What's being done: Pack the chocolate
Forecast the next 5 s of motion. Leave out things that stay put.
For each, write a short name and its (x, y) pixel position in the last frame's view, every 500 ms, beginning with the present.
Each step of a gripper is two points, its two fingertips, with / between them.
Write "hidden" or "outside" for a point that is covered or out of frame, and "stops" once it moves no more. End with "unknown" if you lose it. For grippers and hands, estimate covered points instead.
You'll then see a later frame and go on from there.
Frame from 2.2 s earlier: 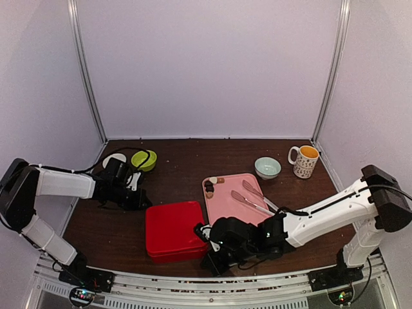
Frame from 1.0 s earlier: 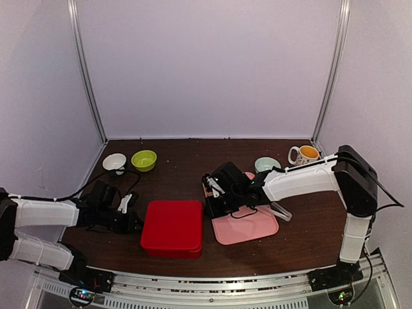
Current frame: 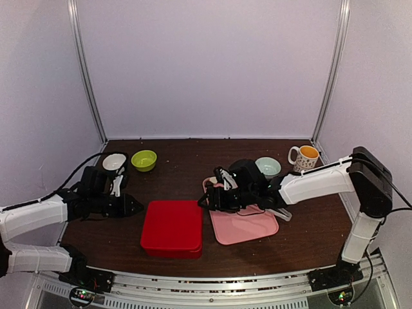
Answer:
robot's left gripper: (140, 208)/(143, 207) (147, 208)/(149, 208) (152, 205)/(153, 205) (153, 203)/(154, 203) (155, 202)/(155, 202) (155, 202)/(156, 202) (158, 202)/(158, 202) (158, 202)/(159, 202) (157, 203)/(157, 203) (156, 204)/(159, 204) (141, 212)/(155, 213)
robot's right gripper: (198, 204)/(210, 206) (193, 205)/(205, 208) (195, 208)/(204, 212) (199, 208)/(204, 210) (201, 209)/(204, 211) (201, 209)/(204, 211) (198, 220)/(205, 223) (194, 239)/(204, 242) (192, 248)/(198, 251) (192, 248)/(196, 250) (191, 244)/(196, 246)

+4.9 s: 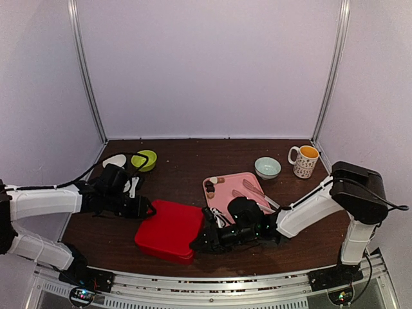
red tin lid: (170, 228) (170, 228) (173, 221) (176, 213) (177, 213) (178, 211) (179, 211) (180, 210) (176, 212) stops
red tin box base: (171, 235) (171, 235) (174, 228) (177, 221) (177, 220) (179, 219) (180, 218) (180, 218) (177, 219) stops
robot's left gripper: (146, 212)/(155, 211) (141, 226)/(149, 225) (148, 223)/(153, 222) (145, 226)/(153, 225) (145, 219)/(155, 218) (152, 217)/(158, 216) (155, 214)/(160, 213) (154, 215)/(162, 213) (150, 203)/(160, 205) (163, 209)/(169, 213) (151, 190)/(161, 193)
robot's right gripper: (191, 246)/(195, 247) (191, 234)/(198, 236) (190, 214)/(199, 216) (189, 201)/(203, 203) (203, 223)/(216, 226) (197, 228)/(207, 232) (200, 224)/(206, 226) (200, 223)/(205, 226) (200, 225)/(207, 225) (206, 236)/(213, 233) (204, 247)/(211, 241)

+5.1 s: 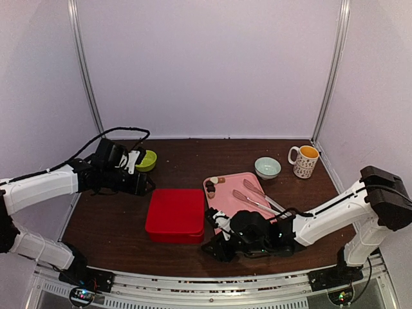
robot's left gripper: (144, 184)/(155, 187) (127, 175)/(147, 178) (135, 182)/(154, 183) (138, 182)/(155, 182) (141, 184)/(157, 182) (150, 190)/(160, 189) (158, 190)/(163, 189) (161, 189)/(164, 189) (158, 190)/(162, 190) (155, 193)/(160, 192) (153, 196)/(158, 195)
robot's right gripper: (202, 248)/(211, 241) (205, 233)/(217, 225) (193, 240)/(211, 237) (203, 235)/(228, 240) (194, 234)/(216, 243) (185, 231)/(200, 243) (189, 228)/(199, 239) (195, 225)/(204, 236) (195, 226)/(202, 234) (190, 229)/(202, 242) (197, 234)/(208, 248)

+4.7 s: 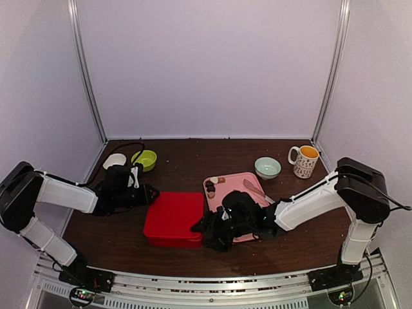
red tin lid: (174, 215) (174, 216) (173, 216) (173, 213) (174, 212) (174, 211) (174, 211) (174, 210) (177, 208) (180, 206) (180, 205)
red tin box base: (175, 223) (174, 224) (174, 223) (174, 221) (175, 219) (175, 219) (175, 219) (174, 218) (178, 215) (181, 213) (181, 213)
robot's left gripper: (155, 194)/(159, 193) (153, 196)/(157, 195) (152, 197)/(156, 196) (154, 193)/(159, 192) (157, 191)/(162, 190) (157, 191)/(162, 190) (157, 191)/(162, 190) (157, 190)/(162, 189) (157, 189)/(162, 188) (150, 186)/(160, 185) (146, 205)/(156, 203)
robot's right gripper: (191, 230)/(203, 244) (193, 234)/(202, 249) (191, 233)/(196, 245) (188, 233)/(193, 242) (188, 233)/(192, 240) (189, 234)/(193, 241) (189, 234)/(192, 240) (188, 234)/(190, 239) (188, 233)/(190, 237) (196, 213)/(208, 220) (202, 201)/(217, 204)

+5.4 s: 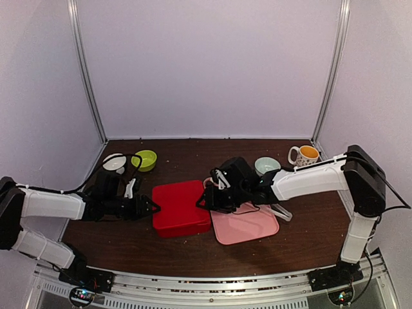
red tin lid: (180, 205) (176, 205) (169, 207) (165, 209) (166, 206) (173, 214) (177, 220) (177, 220) (177, 220) (178, 218) (180, 212)
red tin box base: (181, 212) (178, 213) (172, 216) (168, 217) (170, 216) (174, 222) (178, 227) (178, 227) (178, 227) (178, 226) (181, 219)
robot's left gripper: (153, 211)/(160, 208) (152, 211)/(157, 209) (148, 207)/(153, 204) (148, 205)/(153, 203) (149, 208)/(154, 207) (151, 207)/(157, 207) (147, 212)/(154, 211) (131, 210)/(141, 209) (128, 228)/(139, 225) (132, 232)/(142, 230) (134, 230)/(144, 228)
robot's right gripper: (197, 204)/(207, 207) (195, 208)/(199, 210) (187, 210)/(191, 214) (165, 208)/(167, 209) (179, 205)/(182, 205) (192, 217)/(194, 219) (199, 223)/(205, 225) (204, 218)/(218, 208) (172, 245)/(183, 214) (164, 249)/(173, 221) (164, 232)/(166, 224)

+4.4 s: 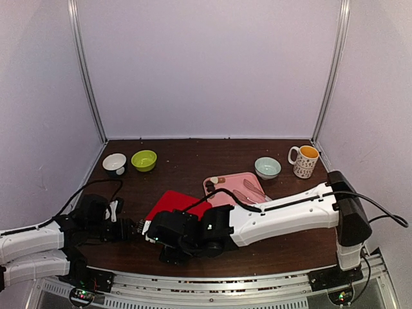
red tin lid: (177, 220) (179, 213) (183, 209) (189, 207) (190, 207) (190, 207) (189, 210) (176, 220) stops
red tin box base: (178, 227) (180, 221) (184, 216) (190, 215) (191, 214) (191, 214) (189, 218) (176, 228) stops
robot's left gripper: (132, 233)/(142, 230) (133, 231)/(144, 229) (134, 230)/(144, 228) (137, 224)/(148, 222) (137, 217)/(150, 217) (145, 218)/(155, 215) (157, 220)/(164, 215) (155, 193)/(160, 189) (138, 197)/(153, 191) (137, 234)/(150, 226) (140, 250)/(151, 241)
robot's right gripper: (165, 251)/(174, 220) (163, 237)/(168, 221) (167, 227)/(168, 225) (170, 217)/(171, 215) (168, 221)/(172, 216) (195, 187)/(215, 176) (199, 204)/(213, 200) (190, 235)/(203, 230) (193, 225)/(211, 219) (194, 223)/(212, 215) (186, 220)/(200, 212)

